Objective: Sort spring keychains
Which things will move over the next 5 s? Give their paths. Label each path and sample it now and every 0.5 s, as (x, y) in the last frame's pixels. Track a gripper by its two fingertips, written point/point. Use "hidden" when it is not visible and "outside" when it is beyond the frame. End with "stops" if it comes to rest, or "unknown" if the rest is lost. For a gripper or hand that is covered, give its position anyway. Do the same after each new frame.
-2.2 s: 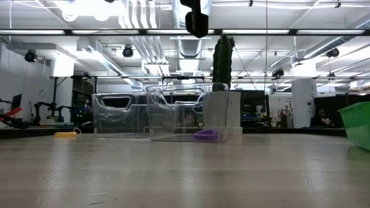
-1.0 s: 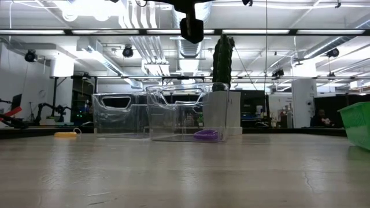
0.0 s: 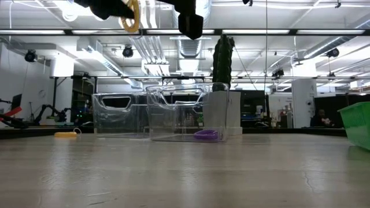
orange spring keychain: (131, 14) (131, 35) (132, 56) (135, 74) (138, 92) (141, 109) (141, 120) (141, 131) stops
robot's left gripper: (134, 13)/(134, 13) (123, 37)/(123, 37) (129, 50)/(129, 51) (140, 83)/(140, 83) (139, 102)/(140, 102) (137, 100)/(138, 101) (132, 98)/(137, 100) (105, 80)/(110, 81) (77, 78)/(85, 77) (63, 89)/(72, 90) (59, 108)/(71, 108)
robot's right gripper: outside outside outside/(147, 2) stops

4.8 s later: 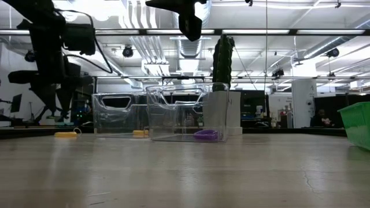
orange spring keychain: (66, 134) (66, 134) (65, 132) (63, 133) (62, 135) (59, 134) (60, 134) (61, 135) (60, 135) (59, 135) (51, 135)
robot's left gripper: (54, 106)/(65, 107) (61, 109)/(73, 108) (64, 120)/(76, 120) (58, 131)/(71, 131) (64, 122)/(76, 121) (42, 130)/(55, 131) (46, 131)/(59, 131) (45, 127)/(58, 127) (40, 134)/(53, 134) (40, 133)/(53, 134) (37, 138)/(38, 138)

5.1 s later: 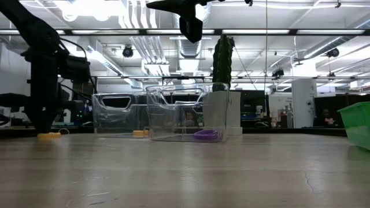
orange spring keychain: (50, 135) (65, 120) (102, 76) (123, 10) (125, 61) (123, 89) (128, 108) (131, 115) (135, 120) stops
robot's left gripper: (37, 135)/(39, 135) (54, 117)/(55, 117) (84, 75)/(85, 75) (125, 20)/(125, 19) (131, 38)/(131, 37) (115, 88)/(116, 88) (118, 104)/(119, 104) (128, 110)/(129, 110) stops

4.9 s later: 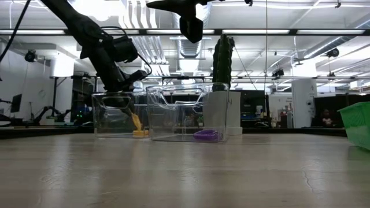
orange spring keychain: (136, 121) (136, 121) (139, 124) (141, 127) stops
robot's left gripper: (129, 111)/(132, 109) (129, 110)/(132, 109) (130, 110)/(133, 109) (133, 108)/(135, 107) (139, 74)/(141, 72) (116, 24)/(117, 19) (93, 18)/(94, 13) (70, 58)/(72, 53) outside outside outside
robot's right gripper: outside/(148, 4) outside/(148, 4) outside/(148, 4) outside/(148, 4) outside/(148, 4) outside/(154, 0) outside outside outside outside outside

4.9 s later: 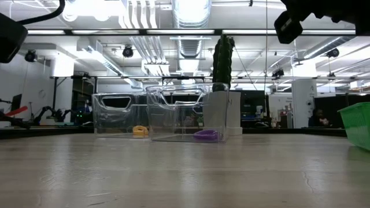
robot's left gripper: outside outside outside outside outside outside outside outside (54, 69)/(54, 68) outside outside

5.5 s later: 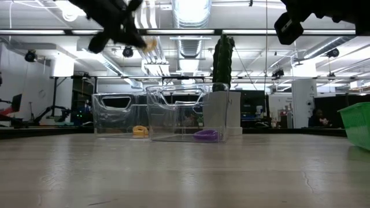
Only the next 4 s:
orange spring keychain: (149, 44) (146, 84) (144, 117) (142, 124) stops
robot's left gripper: (143, 37)/(144, 36) (141, 85)/(142, 84) (139, 112)/(139, 112) (136, 117)/(138, 117) stops

